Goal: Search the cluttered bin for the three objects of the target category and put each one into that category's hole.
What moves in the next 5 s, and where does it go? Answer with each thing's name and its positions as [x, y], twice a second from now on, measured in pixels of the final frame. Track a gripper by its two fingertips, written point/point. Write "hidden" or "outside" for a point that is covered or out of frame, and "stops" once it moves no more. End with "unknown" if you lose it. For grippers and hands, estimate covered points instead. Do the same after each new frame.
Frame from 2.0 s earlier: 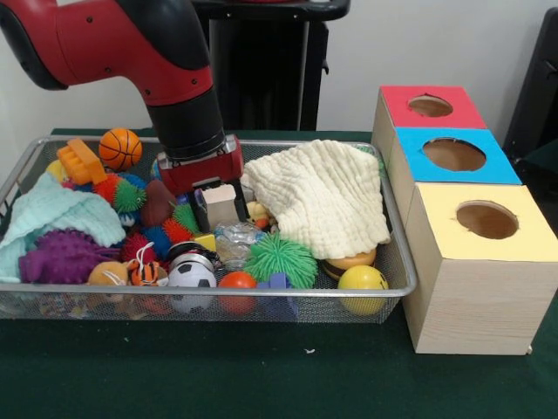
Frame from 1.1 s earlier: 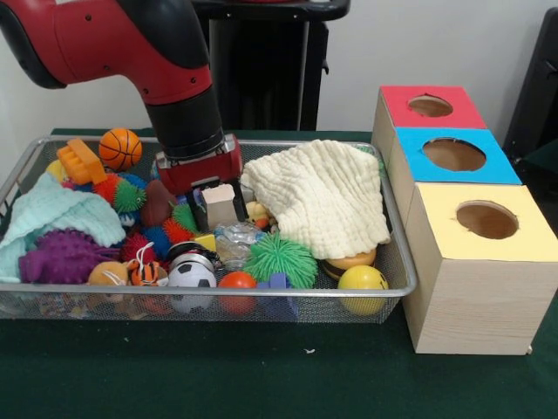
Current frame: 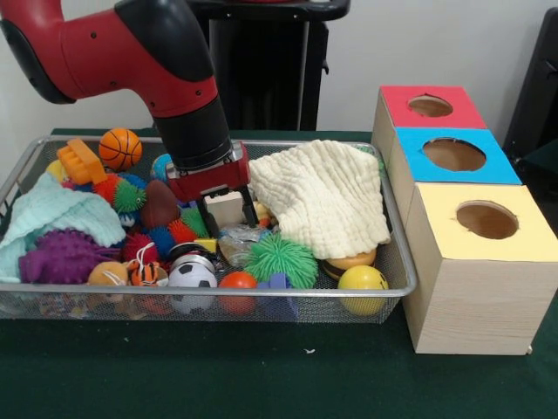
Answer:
crushed clear plastic bottle: [242, 247] [245, 249] [248, 251] [247, 252] [246, 253] [249, 248] [257, 235] [260, 223] [256, 214] [260, 201] [272, 187]
gripper: [248, 229]/[219, 238] [255, 233]/[227, 242] [259, 250]/[231, 259] [258, 252]/[231, 261] [256, 250]/[232, 259] [255, 239]/[236, 246] [257, 217]/[246, 221] [255, 206]/[243, 210] [247, 197]/[235, 201] [250, 184]/[238, 188] [263, 165]/[251, 171]

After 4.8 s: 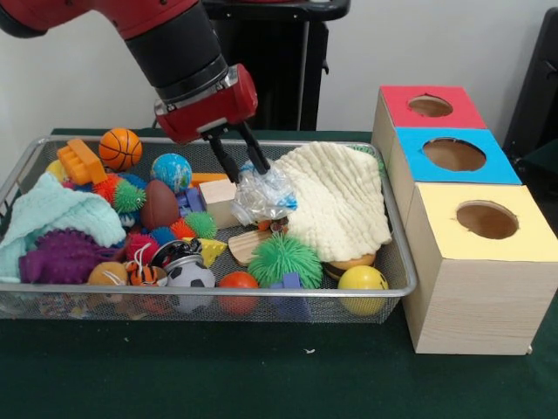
crushed clear plastic bottle: [263, 193] [284, 177] [313, 164] [382, 162] [445, 155] [451, 152] [439, 154] [427, 146] [435, 121] [452, 106] [450, 114]
gripper: [254, 179]/[242, 184] [272, 161]/[260, 166] [299, 150]/[287, 156] [366, 146]/[354, 153] [428, 139]/[417, 145] [444, 135]/[433, 141] [428, 139]/[417, 145] [413, 135]/[400, 140] [422, 103]/[409, 108] [447, 85]/[436, 90] [442, 98]/[430, 103]

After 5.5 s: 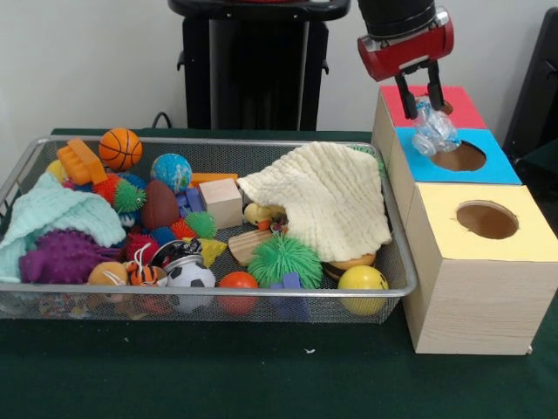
crushed clear plastic bottle: [435, 129] [438, 137] [438, 138] [444, 138] [456, 138] [453, 141] [457, 143] stops
gripper: [427, 111]/[416, 116] [430, 121]/[419, 126] [430, 120]/[418, 125] [433, 120]/[421, 125] [446, 121]/[435, 125] [449, 124]/[430, 132] [460, 125]/[430, 136] [458, 127]/[428, 138] [447, 127]/[418, 137] [438, 121]/[409, 130] [439, 104]/[409, 113]

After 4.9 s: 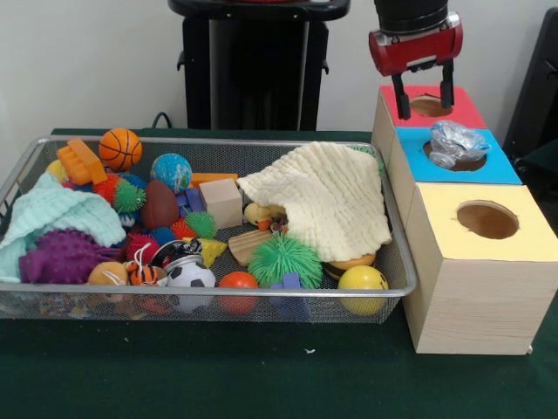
gripper: [437, 109]/[407, 118] [445, 95]/[413, 104] [434, 101]/[434, 101] [440, 108]/[440, 108] [445, 117]/[445, 117] [455, 121]/[455, 121] [459, 127]/[459, 127] [461, 130]/[461, 130] [458, 134]/[458, 134] [445, 146]/[445, 146] [436, 153]/[436, 153]

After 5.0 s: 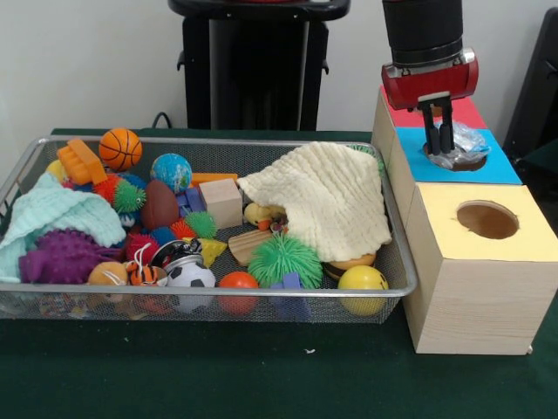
gripper: [436, 153]/[436, 153] [437, 153]/[437, 153] [436, 153]/[436, 153] [426, 161]/[426, 161] [425, 161]/[425, 161] [391, 156]/[391, 156] [316, 148]/[316, 148] [229, 172]/[229, 172] [184, 186]/[184, 186] [144, 182]/[144, 182] [104, 181]/[104, 181]

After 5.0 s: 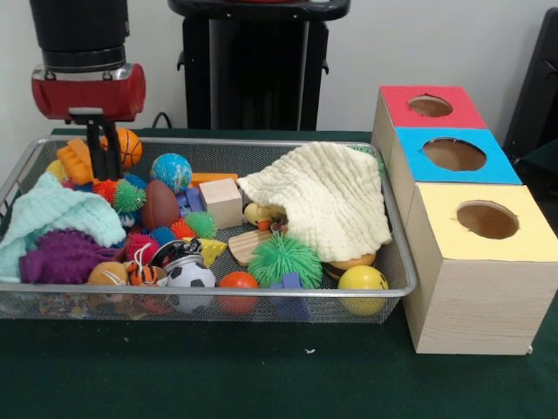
gripper: [104, 181]/[104, 181] [58, 184]/[58, 184] [16, 195]/[16, 195] [30, 213]/[30, 213] [59, 202]/[59, 202] [78, 186]/[54, 185] [83, 186]/[47, 185] [66, 197]/[29, 195] [55, 209]/[17, 207] [74, 221]/[38, 221] [93, 230]/[59, 232]

